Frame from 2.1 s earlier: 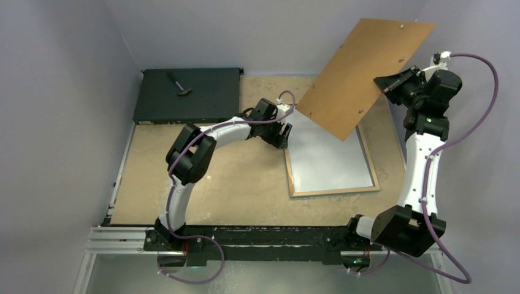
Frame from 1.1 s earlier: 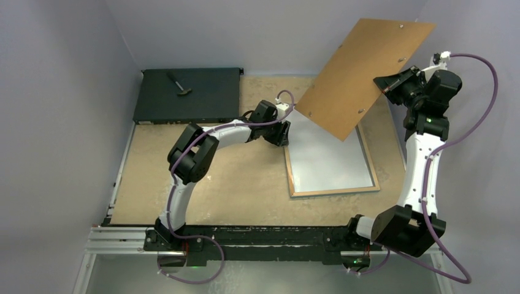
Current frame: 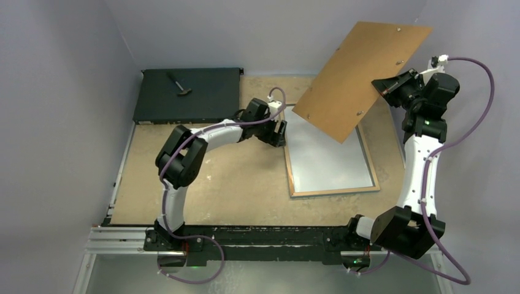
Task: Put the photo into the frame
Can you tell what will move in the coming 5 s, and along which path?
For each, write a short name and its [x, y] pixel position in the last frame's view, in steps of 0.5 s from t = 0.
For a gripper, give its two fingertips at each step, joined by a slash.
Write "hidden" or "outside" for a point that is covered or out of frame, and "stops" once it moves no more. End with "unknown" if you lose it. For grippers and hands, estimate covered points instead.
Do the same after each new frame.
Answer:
wooden picture frame: [328, 149] [328, 149] [327, 149] [309, 148] [296, 148] stops
brown backing board: [357, 76] [359, 75] [361, 73] [359, 73] [335, 87] [312, 107] [297, 123] [297, 131] [296, 135] [294, 137] [292, 139]
robot's left gripper: [273, 137]/[285, 144] [280, 142]/[291, 148] [280, 141]/[288, 146] [265, 142]/[271, 146] [249, 142]/[256, 148] [245, 116]/[259, 130] [223, 109]/[237, 123] [216, 122]/[230, 136] [214, 125]/[228, 138] [216, 128]/[229, 138] [218, 135]/[230, 144]
robot's right gripper: [375, 81]/[375, 81] [376, 80]/[377, 81] [377, 80]/[378, 80] [378, 78]/[378, 78] [354, 88]/[354, 88] [339, 99]/[339, 99] [322, 114]/[322, 114] [320, 121]/[320, 122] [317, 124]/[317, 124] [314, 127]/[314, 127] [313, 126]/[313, 126]

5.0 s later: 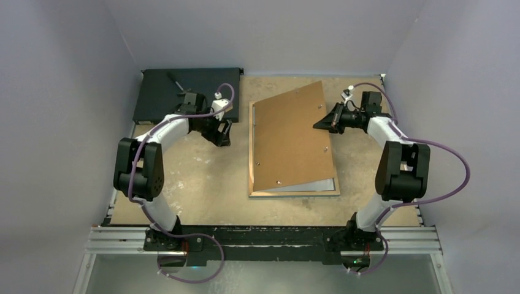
brown backing board: [292, 139] [292, 139] [291, 138] [290, 139] [288, 141] [287, 143] [286, 148] [286, 152] stops
robot's left gripper: [218, 134]/[230, 143] [224, 138]/[235, 146] [232, 141]/[239, 147] [235, 143]/[241, 147] [238, 143]/[243, 147] [239, 140]/[243, 144] [239, 139]/[242, 142] [240, 140]/[243, 143] [238, 142]/[240, 144] [235, 146]/[238, 149] [238, 158]/[241, 161]
robot's right gripper: [313, 126]/[314, 126] [313, 127]/[313, 127] [312, 126]/[312, 126] [312, 127]/[312, 128] [312, 129]/[312, 129] [308, 133]/[308, 133] [301, 141]/[308, 146] [304, 138]/[323, 144] [307, 139]/[326, 143] [277, 142]/[291, 143] [250, 163]/[259, 161]

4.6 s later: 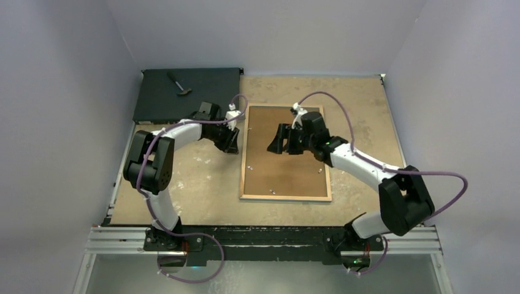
robot's left gripper: [235, 149]/[238, 152] [238, 158]/[241, 161] [239, 159]/[242, 161] stops
robot's right gripper: [269, 148]/[282, 148] [249, 164]/[258, 162] [246, 167]/[254, 165] [246, 170]/[252, 169] [246, 171]/[254, 169] [244, 170]/[252, 168] [243, 172]/[250, 169] [241, 171]/[248, 169] [240, 170]/[246, 168] [239, 170]/[245, 169] [242, 156]/[253, 153]

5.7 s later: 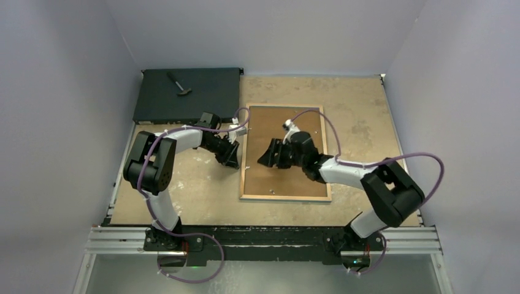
wooden picture frame: [285, 153] [285, 153] [285, 153] [285, 153] [286, 153] [292, 153] [296, 156] [298, 160] [286, 168] [279, 171] [279, 171]
brown backing board: [285, 153] [285, 153] [285, 153] [285, 153] [286, 153] [292, 153] [296, 156] [298, 160] [286, 168] [279, 171] [279, 171]
robot's left gripper: [238, 165]/[239, 167] [238, 166]/[239, 167] [238, 166]/[239, 168] [238, 167]/[239, 169] [238, 170]/[239, 172] [249, 179]/[249, 181] [276, 189]/[276, 191] [272, 169]/[274, 175] [227, 138]/[232, 143] [220, 150]/[225, 154] [222, 153]/[225, 154]
robot's right gripper: [259, 160]/[269, 160] [243, 172]/[252, 172] [239, 168]/[248, 168] [237, 167]/[245, 167] [284, 120]/[300, 127] [320, 117]/[336, 129] [299, 99]/[314, 109] [283, 104]/[297, 111] [250, 118]/[264, 121] [294, 117]/[312, 125] [323, 151]/[341, 164]

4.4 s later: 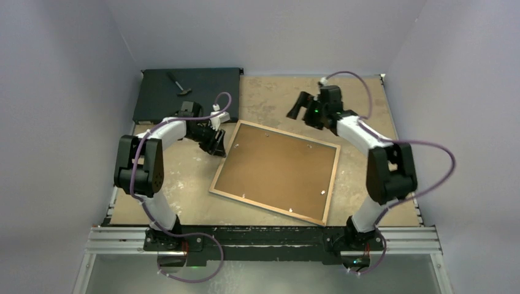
robot's left gripper: [221, 151]/[226, 155] [222, 152]/[225, 154] [225, 155]/[226, 156] [227, 161]/[228, 162] [234, 181]/[234, 182] [226, 158]/[229, 160] [230, 158]/[232, 159] stops
robot's right gripper: [287, 116]/[304, 123] [324, 150]/[342, 163] [318, 155]/[335, 168] [319, 144]/[337, 156] [325, 143]/[342, 155] [327, 120]/[344, 132] [260, 145]/[276, 150] [233, 161]/[246, 163] [229, 162]/[240, 164] [227, 163]/[237, 164] [225, 163]/[234, 164]

